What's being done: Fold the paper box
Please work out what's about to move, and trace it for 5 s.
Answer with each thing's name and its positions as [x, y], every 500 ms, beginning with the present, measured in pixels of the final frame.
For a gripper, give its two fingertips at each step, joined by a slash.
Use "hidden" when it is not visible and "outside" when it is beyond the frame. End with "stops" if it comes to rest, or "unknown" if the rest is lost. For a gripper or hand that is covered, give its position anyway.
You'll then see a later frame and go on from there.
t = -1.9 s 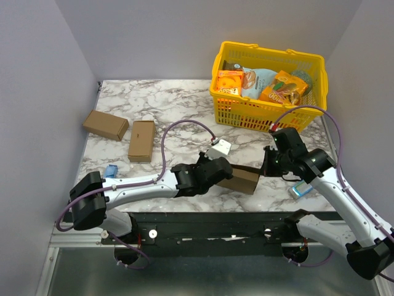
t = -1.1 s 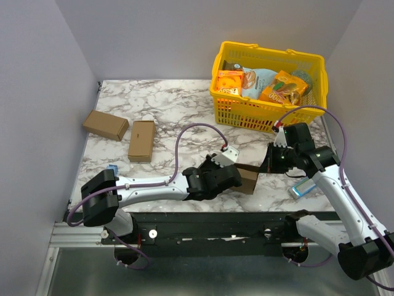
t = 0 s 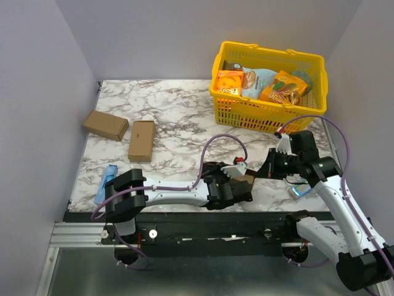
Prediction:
brown cardboard box: [230, 178] [230, 178] [229, 178] [229, 179] [228, 179] [228, 179] [227, 182] [224, 185] [219, 183] [214, 171] [211, 161]
robot's left gripper: [203, 166]/[203, 166] [201, 168]/[201, 168] [201, 168]/[201, 168] [203, 167]/[203, 167] [203, 168]/[203, 168] [204, 168]/[204, 168] [205, 168]/[205, 168] [203, 167]/[203, 167] [188, 164]/[188, 164] [179, 156]/[179, 156] [184, 150]/[184, 150]
robot's right gripper: [255, 175]/[255, 175] [253, 174]/[253, 174] [252, 175]/[252, 175] [252, 177]/[262, 177] [248, 175]/[262, 170] [238, 185]/[252, 176] [233, 190]/[247, 180] [232, 190]/[238, 185] [219, 182]/[224, 177] [213, 160]/[217, 153] [213, 152]/[224, 138]

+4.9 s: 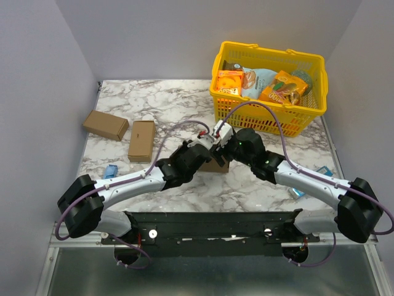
brown cardboard box: [209, 160] [219, 164] [221, 165] [222, 166] [222, 166] [222, 164] [222, 165] [222, 166] [223, 167] stops
robot's left gripper: [181, 151]/[181, 151] [195, 151]/[195, 151] [197, 151]/[197, 151] [198, 152]/[198, 152] stops
robot's right gripper: [211, 153]/[221, 139] [220, 150]/[235, 138] [241, 161]/[253, 157] [250, 162]/[258, 160] [252, 160]/[254, 160] [247, 159]/[247, 159] [246, 161]/[246, 161] [245, 162]/[245, 162] [245, 165]/[245, 165] [246, 167]/[246, 167] [247, 169]/[247, 169]

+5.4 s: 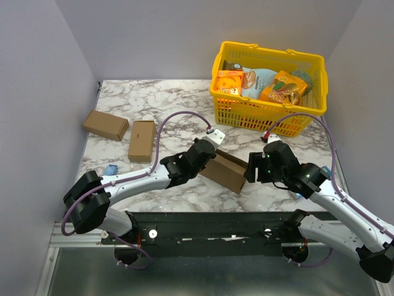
robot's right gripper: [245, 174]/[260, 173] [239, 173]/[256, 164] [235, 175]/[251, 163] [237, 174]/[250, 164] [237, 174]/[251, 166] [250, 170]/[262, 168] [250, 169]/[253, 168] [252, 167]/[253, 167] [253, 167]/[255, 167] [255, 168]/[255, 168] [252, 171]/[252, 171]

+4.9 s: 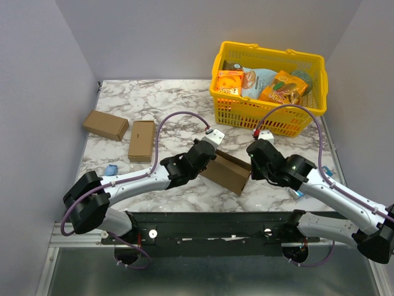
robot's right gripper: [252, 170]/[252, 170] [251, 172]/[251, 172] [249, 171]/[249, 171] [248, 170]/[248, 170] [248, 172]/[248, 172] [250, 174]/[250, 174] [250, 175]/[250, 175] [250, 175]/[250, 175] [251, 179]/[252, 179] [247, 182]/[264, 184] [241, 176]/[260, 170]

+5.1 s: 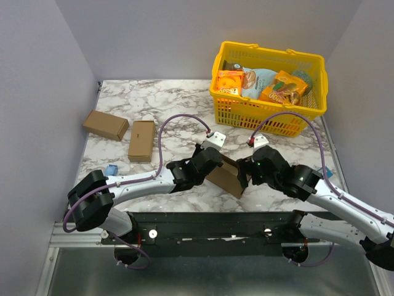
brown cardboard box: [228, 176] [228, 176] [227, 172] [226, 166] stops
robot's left gripper: [205, 154]/[205, 154] [205, 154]/[205, 154] [202, 156]/[204, 157] [193, 162]/[204, 169] [191, 141]/[208, 145] [207, 131]/[221, 132] [213, 134]/[221, 134] [213, 136]/[219, 137] [212, 138]/[215, 139] [211, 140]/[212, 140] [209, 141]/[210, 141]
robot's right gripper: [239, 176]/[257, 168] [234, 181]/[250, 170] [239, 177]/[248, 171] [239, 176]/[248, 171] [239, 175]/[247, 170] [239, 175]/[247, 170] [239, 175]/[247, 170] [239, 175]/[247, 170] [238, 175]/[247, 170] [237, 176]/[248, 169] [235, 169]/[255, 164]

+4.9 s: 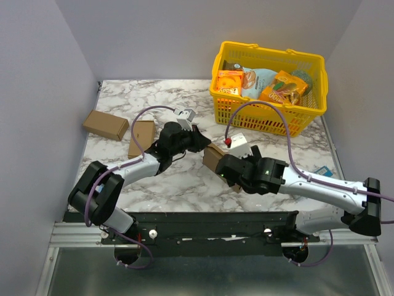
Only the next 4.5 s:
robot's right gripper: [233, 172]/[253, 165] [243, 174]/[260, 175] [239, 171]/[250, 173] [239, 174]/[250, 176] [243, 176]/[252, 178] [246, 176]/[250, 177] [249, 176]/[249, 176] [252, 174]/[252, 174] [254, 176]/[254, 176] [253, 175]/[257, 176]

